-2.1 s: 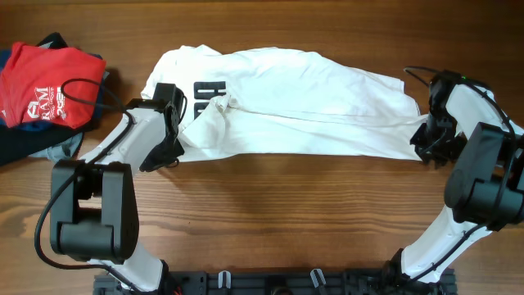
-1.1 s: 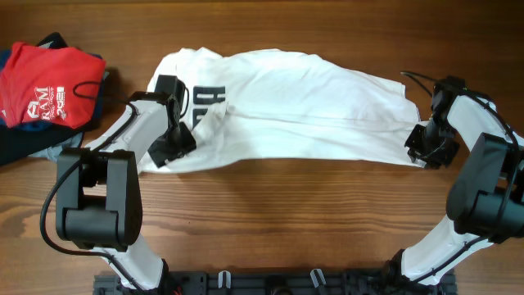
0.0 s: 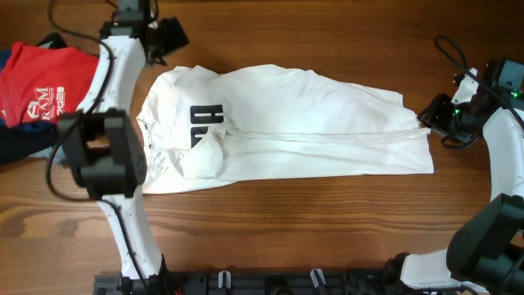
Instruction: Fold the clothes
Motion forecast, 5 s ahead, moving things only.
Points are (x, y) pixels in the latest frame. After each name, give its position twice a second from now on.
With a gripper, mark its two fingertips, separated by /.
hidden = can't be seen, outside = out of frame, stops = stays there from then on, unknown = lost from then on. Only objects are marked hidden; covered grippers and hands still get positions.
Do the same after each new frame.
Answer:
white T-shirt with black lettering: (275, 129) (275, 129) (276, 130) (276, 130) (276, 131) (279, 133) (283, 137) (284, 138) (286, 139) (292, 138) (292, 141)
robot's left gripper: (159, 52)/(185, 37) (185, 79)/(187, 78) (171, 60)/(186, 52) (187, 83)/(203, 77) (196, 77)/(196, 77) (190, 87)/(190, 87) (188, 114)/(188, 114) (193, 124)/(193, 124) stops
robot's right gripper: (420, 117)/(433, 125) (419, 119)/(432, 127) (421, 115)/(434, 122) (420, 116)/(434, 123) (421, 114)/(434, 121) (416, 111)/(431, 118) (354, 69)/(372, 73) (353, 92)/(371, 100) (355, 105)/(355, 105) (380, 106)/(393, 108) (393, 81)/(408, 84)

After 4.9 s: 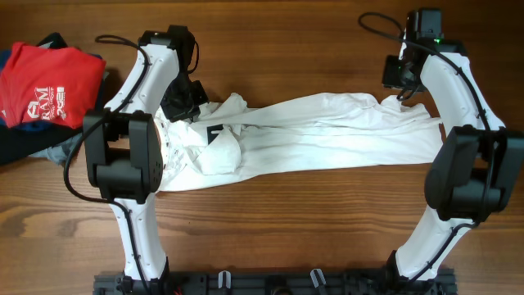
white T-shirt with black lettering: (292, 141) (293, 144) (294, 146) (295, 149) (295, 150) (295, 151) (296, 152) (296, 152) (297, 151) (302, 146) (297, 148)
robot's left gripper: (194, 122)/(194, 122) (194, 121)/(194, 121) (182, 92)/(182, 92) (193, 130)/(193, 130) (196, 140)/(196, 140) (199, 153)/(199, 153) (200, 152)/(200, 152) (200, 152)/(200, 152) (200, 151)/(200, 151) (200, 142)/(200, 142) (194, 120)/(194, 120)
robot's right gripper: (391, 79)/(407, 82) (386, 96)/(390, 97) (425, 85)/(426, 86) (449, 115)/(449, 115) (457, 128)/(458, 129) (417, 113)/(426, 116) (405, 113)/(415, 118) (402, 114)/(411, 119) (407, 118)/(407, 118) (445, 91)/(446, 92) (421, 90)/(433, 97)

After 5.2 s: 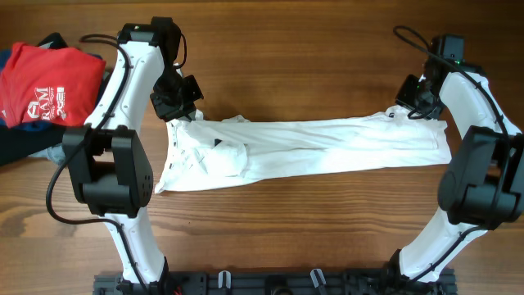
robot's left gripper: (194, 120)/(194, 120) (194, 120)/(194, 120) (195, 120)/(195, 120) (209, 122)/(209, 122) (211, 146)/(223, 142) (213, 122)/(227, 117) (211, 142)/(223, 138) (214, 139)/(223, 136) (205, 93)/(205, 93) (197, 68)/(209, 63) (207, 92)/(222, 84)
robot's right gripper: (401, 101)/(415, 109) (400, 106)/(412, 112) (406, 103)/(408, 103) (452, 83)/(452, 83) (455, 116)/(455, 116) (454, 116)/(454, 117) (454, 116)/(454, 116) (454, 116)/(454, 116) (453, 114)/(453, 114) (444, 102)/(444, 102) (443, 104)/(443, 104)

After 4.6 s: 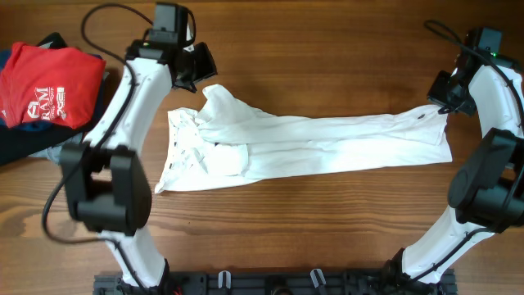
white T-shirt with black lettering: (293, 143) (293, 143) (294, 137) (299, 141) (302, 145) (310, 140) (303, 142) stops
robot's left gripper: (201, 72)/(215, 66) (208, 92)/(221, 85) (209, 37)/(209, 37) (203, 126)/(203, 126) (198, 139)/(198, 139) (205, 143)/(205, 143) (203, 142)/(203, 142) (198, 140)/(198, 140) (222, 158)/(222, 158) (261, 147)/(261, 147) (279, 136)/(289, 136)
robot's right gripper: (444, 103)/(444, 103) (443, 104)/(443, 104) (445, 97)/(445, 97) (445, 98)/(445, 98) (448, 108)/(448, 108) (460, 48)/(461, 48) (446, 126)/(446, 127) (452, 137)/(452, 137) (448, 136)/(449, 136) stops

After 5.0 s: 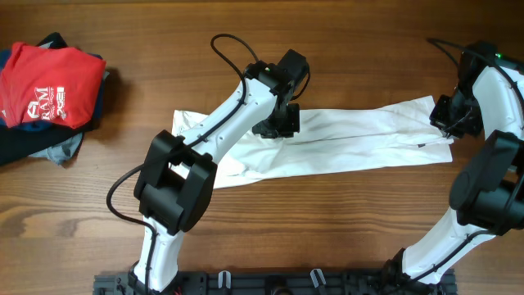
robot's left gripper: (279, 136)/(289, 136) (223, 109)/(236, 106) (211, 117)/(222, 112) (209, 124)/(209, 124) (190, 128)/(197, 125) (196, 132)/(196, 132) (183, 150)/(183, 150) (175, 117)/(175, 117) (195, 142)/(195, 142) (192, 152)/(192, 152) (175, 138)/(186, 129)
robot's right gripper: (447, 136)/(448, 136) (446, 134)/(446, 134) (445, 134)/(446, 134) (445, 134)/(446, 134) (445, 133)/(446, 134) (445, 133)/(446, 134) (445, 133)/(446, 133) (445, 132)/(446, 132) (445, 129)/(446, 129) (448, 125)/(458, 129) (430, 135)/(444, 140)

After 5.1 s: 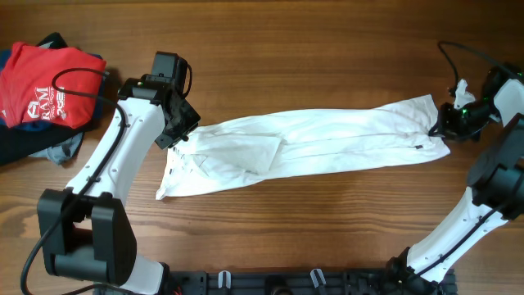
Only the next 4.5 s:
white T-shirt with black lettering: (301, 145) (302, 146) (299, 147) (292, 148) (292, 148) (292, 147) (293, 147) (294, 147) (295, 146) (276, 143)
robot's left gripper: (175, 138)/(186, 129) (174, 138)/(187, 128) (175, 136)/(188, 126) (175, 136)/(188, 126) (175, 135)/(188, 125) (175, 135)/(188, 125) (175, 135)/(188, 125) (172, 145)/(194, 128) (204, 159)/(224, 148) (216, 157)/(216, 156)
robot's right gripper: (431, 134)/(433, 135) (462, 126)/(463, 126) (362, 123)/(362, 123) (343, 141)/(345, 141) (329, 124)/(336, 123) (333, 115)/(343, 115) (319, 112)/(321, 112) (363, 72)/(375, 71) stops

